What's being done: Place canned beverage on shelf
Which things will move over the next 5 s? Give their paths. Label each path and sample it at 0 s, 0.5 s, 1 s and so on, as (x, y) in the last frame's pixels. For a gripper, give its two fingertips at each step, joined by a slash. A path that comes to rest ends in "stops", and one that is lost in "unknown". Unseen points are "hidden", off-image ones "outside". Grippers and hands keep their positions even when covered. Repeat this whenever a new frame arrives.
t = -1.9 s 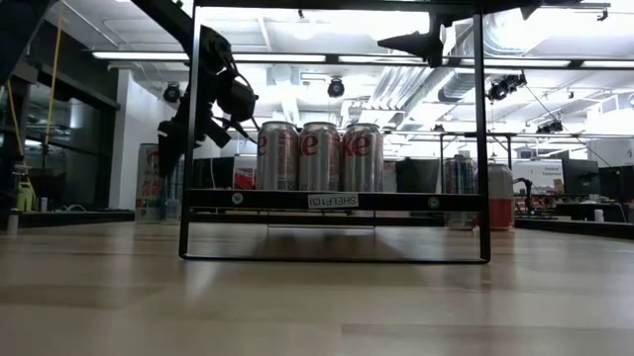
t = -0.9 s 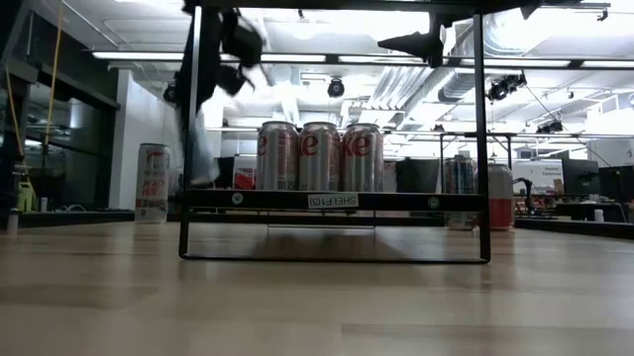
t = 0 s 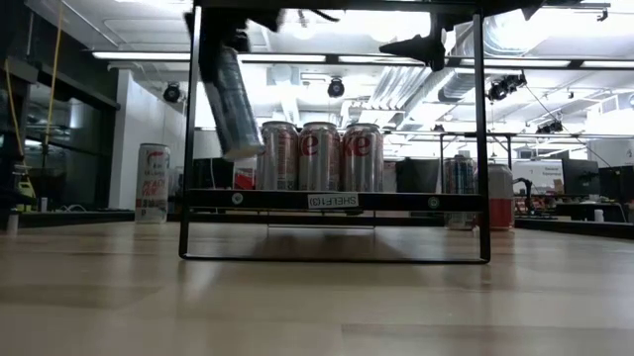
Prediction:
slim blue and silver can: (232, 104) (260, 129) (256, 146) (269, 147) (269, 148) (272, 150) stops
robot's left gripper: (219, 88)/(212, 83) (250, 119)/(242, 117) (257, 122)/(246, 120) (276, 124)/(269, 122) (278, 124)/(273, 122) (272, 126)/(265, 125) (271, 128)/(265, 127) (268, 115)/(262, 111) (269, 50)/(260, 26) (258, 105)/(256, 95) (269, 134)/(269, 134)

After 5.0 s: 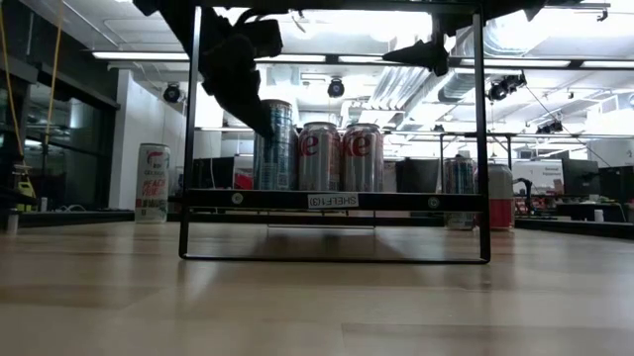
slim silver and light blue can: (459, 194) (459, 194) (459, 194) (459, 194) (459, 194) (459, 194) (459, 194) (457, 193) (451, 185) (437, 130) (409, 72)
robot's left gripper: (269, 134)/(269, 134) (271, 142)/(271, 142) (279, 9)/(279, 9) outside outside outside (241, 15)/(242, 5) stops
robot's right gripper: (373, 10)/(381, 58) (373, 10)/(381, 58) outside/(379, 48) outside/(373, 25) outside/(381, 43) (429, 122)/(467, 125) (432, 167)/(470, 165) (439, 177)/(466, 175) (438, 166)/(457, 165) (430, 108)/(446, 117) (404, 48)/(417, 63)

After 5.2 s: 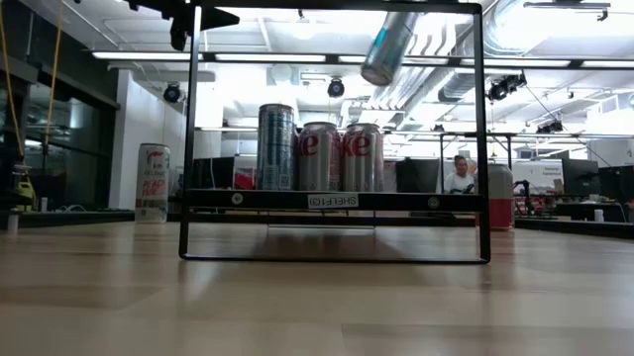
slim silver and light blue can: (390, 40) (358, 37) (343, 35) (343, 35) (343, 35) (333, 68) (327, 128) (321, 149) stops
robot's left gripper: (240, 20)/(242, 10) (240, 20)/(242, 10) (240, 20)/(242, 10) (240, 20)/(242, 10) (240, 20)/(242, 10) (243, 24)/(245, 14) (248, 35)/(251, 25) (247, 31)/(249, 21) (247, 30)/(249, 20) (247, 30)/(249, 20) outside
robot's right gripper: (390, 11)/(400, 28) outside/(353, 17) outside/(350, 17) outside/(350, 17) outside/(350, 17) (333, 38)/(335, 50) (316, 94)/(319, 98) (311, 124)/(315, 126) (311, 123)/(318, 128) (309, 115)/(316, 120) (333, 60)/(337, 72)

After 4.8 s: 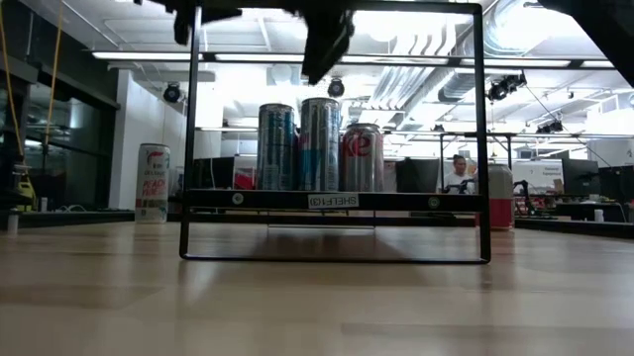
robot's left gripper: (243, 13)/(245, 2) outside outside outside outside (233, 0)/outside (232, 7)/outside stops
robot's right gripper: (308, 76)/(313, 85) (364, 52)/(372, 68) (360, 58)/(374, 86) (343, 47)/(359, 77) (357, 70)/(370, 89) (376, 135)/(377, 136) (351, 123)/(351, 123) (354, 159)/(354, 159) (342, 150)/(342, 150) (341, 148)/(341, 148) (337, 143)/(337, 143)

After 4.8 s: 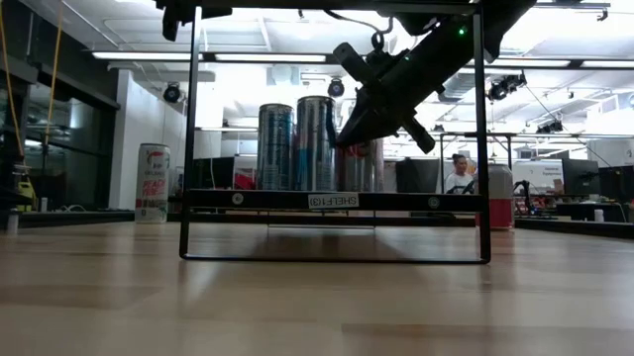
robot's left gripper: (233, 11)/(236, 1) (233, 11)/(236, 1) (234, 12)/(236, 2) (234, 12)/(236, 2) (234, 12)/(236, 2) (234, 13)/(236, 3) outside outside outside outside outside
robot's right gripper: (339, 145)/(339, 145) (331, 134)/(331, 134) (309, 126)/(309, 126) (308, 139)/(308, 139) (311, 142)/(311, 142) (319, 120)/(319, 120) (371, 41)/(371, 41) (366, 32)/(366, 32) stops

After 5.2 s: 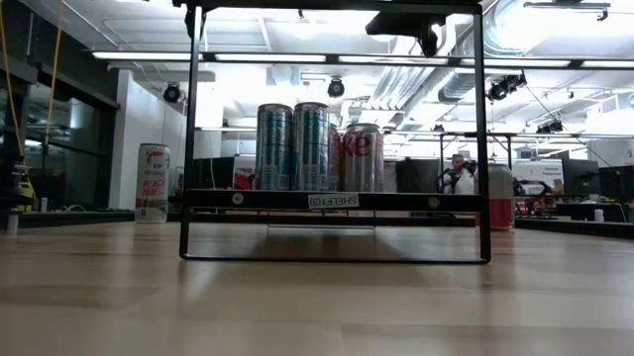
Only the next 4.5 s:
white Celsius peach can: (153, 183) (153, 183) (153, 183) (153, 183) (153, 183) (153, 183) (153, 183) (154, 183) (166, 173) (193, 127)
robot's left gripper: outside (250, 9)/(251, 8) (207, 91)/(220, 83) (170, 110)/(195, 106) (155, 131)/(184, 131) (148, 137)/(178, 141) (143, 143)/(174, 147) (142, 159)/(174, 164) (150, 161)/(169, 163) (187, 104)/(202, 100)
robot's right gripper: (366, 32)/(366, 32) (366, 32)/(366, 32) (366, 32)/(366, 32) (366, 34)/(366, 34) (369, 41)/(369, 41) (369, 42)/(370, 42) (375, 52)/(375, 53) (377, 56)/(377, 56) stops

